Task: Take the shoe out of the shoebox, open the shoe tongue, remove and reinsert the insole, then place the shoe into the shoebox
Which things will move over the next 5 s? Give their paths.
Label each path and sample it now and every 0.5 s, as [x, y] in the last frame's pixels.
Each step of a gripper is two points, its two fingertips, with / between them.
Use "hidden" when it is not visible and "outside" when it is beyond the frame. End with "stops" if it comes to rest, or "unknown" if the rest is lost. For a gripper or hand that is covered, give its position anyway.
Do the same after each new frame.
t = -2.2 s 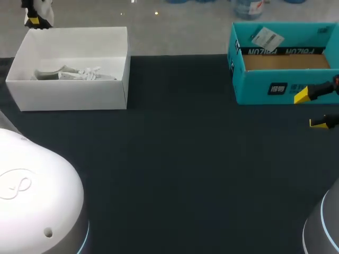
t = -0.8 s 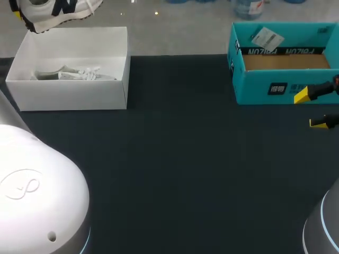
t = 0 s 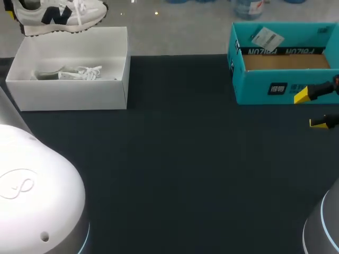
white sneaker with black logo: [61, 15] [63, 15] [61, 16] [66, 30] [71, 44] [77, 55] [80, 63] stops
robot's left gripper: [21, 18]/[16, 18] [23, 19]/[18, 18] [22, 19]/[17, 19] [30, 33]/[25, 33] [34, 47]/[29, 47] [43, 58]/[38, 58] [45, 67]/[40, 67] [50, 66]/[39, 65] [54, 53]/[32, 52] [49, 43]/[25, 43] [46, 45]/[21, 45]

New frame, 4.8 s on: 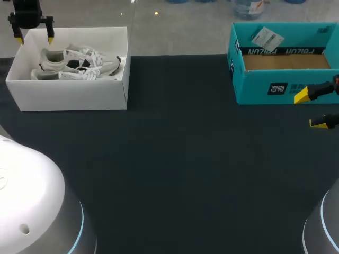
white sneaker with black logo: [74, 83] [74, 83] [74, 83] [74, 83] [74, 83] [74, 83] [74, 83] [72, 75] [70, 64] [64, 52] [61, 35]
robot's left gripper: [49, 43]/[24, 43] [39, 49]/[14, 49] [40, 63]/[15, 62] [40, 70]/[21, 69] [39, 68]/[22, 67] [44, 74]/[27, 74] [45, 82]/[29, 82] [38, 83]/[35, 83] [33, 73]/[30, 72] [24, 57]/[21, 56] [19, 38]/[15, 37]

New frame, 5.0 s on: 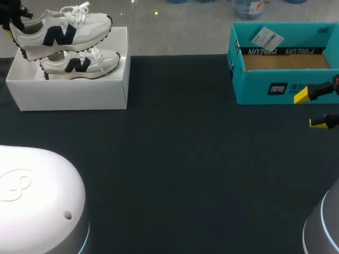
white sneaker with black logo: [61, 35] [61, 37] [60, 39] [62, 44] [70, 65] [79, 85] [101, 106] [128, 123] [150, 133] [160, 140] [169, 147]
robot's left gripper: [19, 38]/[15, 37] [17, 33]/[13, 32] [17, 33]/[13, 33] [13, 45]/[10, 44] [13, 60]/[9, 59] [25, 82]/[21, 81] [47, 103]/[43, 101] [71, 119]/[67, 117] [95, 126]/[91, 124] [106, 124]/[102, 122] [116, 142]/[113, 140]

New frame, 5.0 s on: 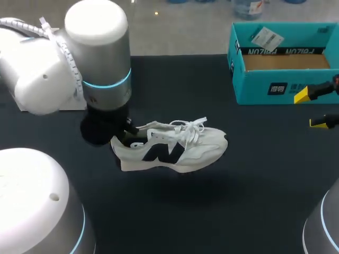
white sneaker with black logo: [169, 147] [172, 154] [174, 162] [176, 168] stops
robot's left gripper: [116, 142]/[113, 140] [123, 151]/[120, 149] [129, 161]/[126, 159] [140, 160]/[124, 152] [130, 133]/[102, 134] [125, 127]/[99, 137] [122, 118]/[97, 133] [116, 105]/[96, 128] [115, 105]/[96, 128] [104, 109]/[89, 134] [99, 112]/[88, 135]

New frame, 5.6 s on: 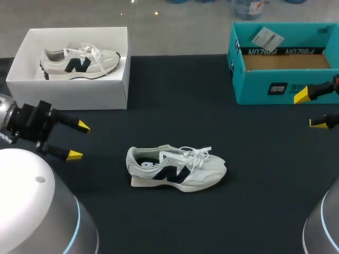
robot's left gripper: [88, 133]/[82, 156] [92, 137]/[87, 160] [93, 138]/[87, 161] [93, 137]/[87, 160] [93, 137]/[87, 160] [93, 137]/[87, 160] [93, 137]/[88, 160] [93, 138]/[87, 160] [93, 137]/[87, 160] [93, 137]/[89, 159] [104, 151]/[99, 174]

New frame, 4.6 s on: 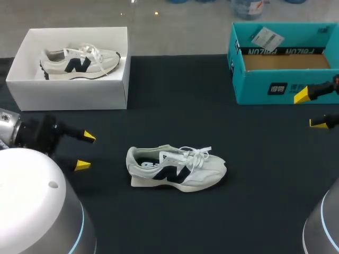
robot's left gripper: [94, 142]/[89, 164] [109, 153]/[105, 176] [124, 157]/[122, 180] [132, 159]/[130, 180] [137, 161]/[135, 182] [139, 159]/[138, 180] [142, 161]/[140, 182] [147, 162]/[144, 182] stops

